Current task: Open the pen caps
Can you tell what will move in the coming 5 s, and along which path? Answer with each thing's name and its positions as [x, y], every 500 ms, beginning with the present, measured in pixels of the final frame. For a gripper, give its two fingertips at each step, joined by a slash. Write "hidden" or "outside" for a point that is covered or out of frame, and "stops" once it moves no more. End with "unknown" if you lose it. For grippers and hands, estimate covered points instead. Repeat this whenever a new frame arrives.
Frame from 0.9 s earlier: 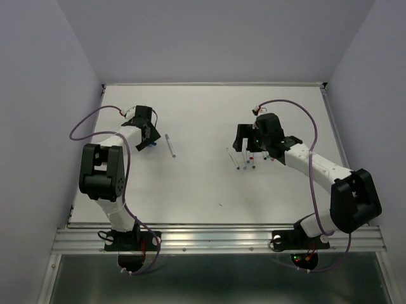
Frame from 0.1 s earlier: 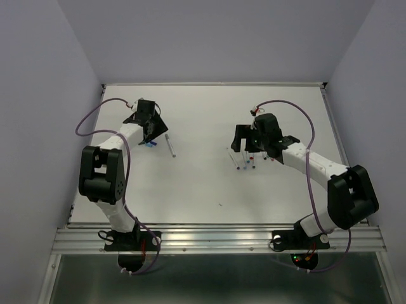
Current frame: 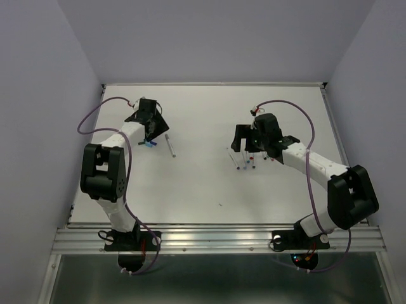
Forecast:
white pen with grey end: [171, 146] [171, 146] [171, 146] [171, 146] [176, 138] [189, 130] [200, 132] [207, 140] [213, 148] [230, 151] [250, 152]
robot's left gripper: [156, 136]/[166, 130] [162, 135]/[170, 131] [164, 138]/[170, 135] [166, 137]/[168, 136] [168, 135]/[170, 134] [187, 116]/[189, 115] [195, 119]/[197, 118] [197, 118]/[198, 117] [185, 112]/[187, 111] [167, 117]/[169, 116] [159, 137]/[161, 136]
robot's right gripper: [231, 146]/[250, 145] [231, 145]/[250, 145] [232, 144]/[251, 144] [233, 143]/[252, 143] [228, 145]/[246, 143] [205, 145]/[219, 141] [195, 137]/[206, 135] [198, 133]/[198, 133] [206, 154]/[207, 153] [228, 152]/[230, 152] [251, 154]/[253, 154]

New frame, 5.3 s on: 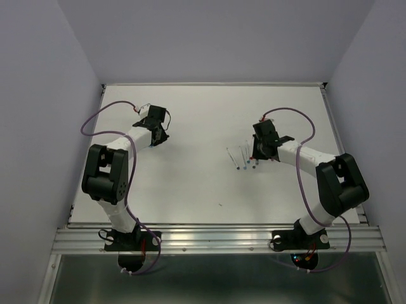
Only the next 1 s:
robot's left gripper: [159, 141]/[161, 140] [159, 142]/[163, 140] [153, 140]/[168, 133]

